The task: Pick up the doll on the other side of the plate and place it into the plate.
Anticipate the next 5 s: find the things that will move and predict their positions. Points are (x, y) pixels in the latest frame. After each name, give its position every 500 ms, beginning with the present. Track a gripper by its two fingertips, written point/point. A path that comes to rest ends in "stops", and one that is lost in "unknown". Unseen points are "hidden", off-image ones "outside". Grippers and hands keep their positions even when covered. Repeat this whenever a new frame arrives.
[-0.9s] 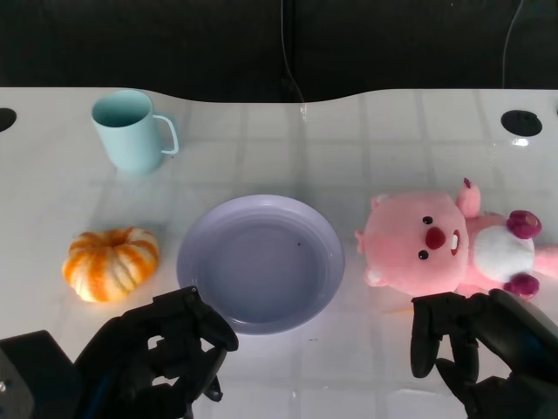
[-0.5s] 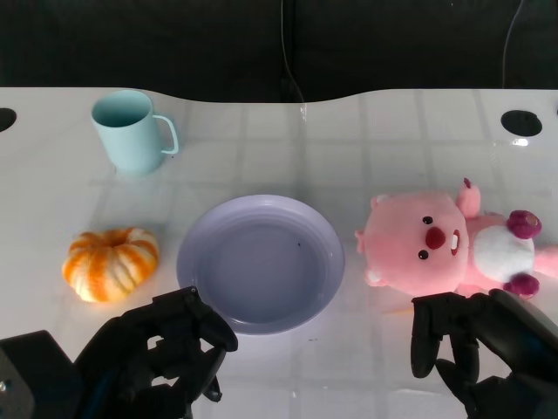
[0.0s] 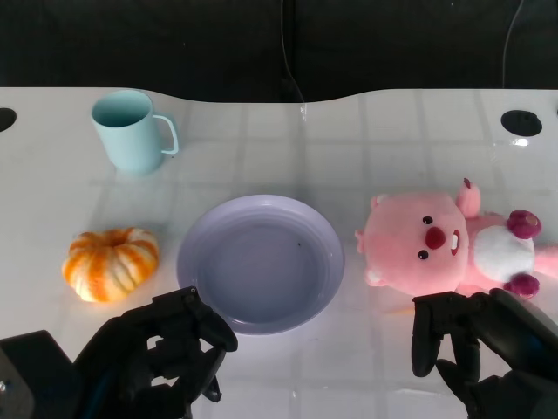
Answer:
pink plush doll: (453, 248) (453, 248) (453, 248) (454, 245) (454, 243) (453, 236) (449, 226) (446, 222) (446, 221) (443, 207) (440, 193)
right gripper: (439, 362)/(421, 374) (429, 334)/(397, 324) (461, 286)/(450, 204) (467, 282)/(457, 206) (472, 278)/(463, 207) (475, 268)/(467, 206) (472, 249)/(464, 203) (466, 239)/(457, 197) (466, 239)/(459, 196) (463, 222)/(454, 175) (459, 206)/(449, 155)

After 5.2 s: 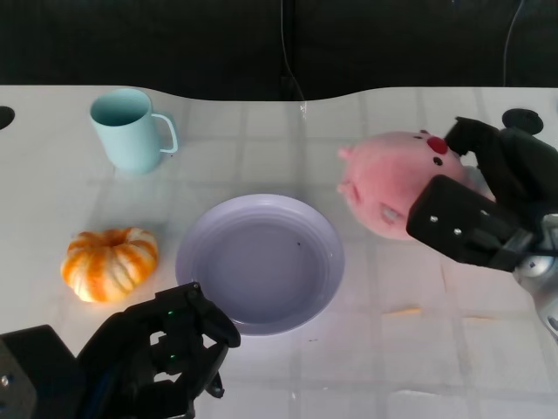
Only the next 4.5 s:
pink plush doll: (439, 188) (375, 203) (311, 217) (247, 232) (240, 238) stops
purple plate: (261, 264) (258, 267) (256, 269) (254, 272) (248, 256) stops
left gripper: (220, 394)/(236, 342) (223, 396)/(241, 344) (227, 398)/(245, 346) (230, 401)/(249, 347) (230, 401)/(249, 347) (229, 400)/(249, 347) (231, 399)/(250, 347) (230, 399)/(248, 346) (218, 397)/(237, 344) (216, 399)/(235, 347)
right gripper: (458, 199)/(447, 147) (393, 209)/(382, 159) (328, 219)/(316, 171) (263, 229)/(251, 183) (258, 236)/(244, 163) (278, 245)/(251, 157) (339, 270)/(310, 186) (412, 311)/(376, 301) (435, 346)/(412, 362) (439, 357)/(418, 370)

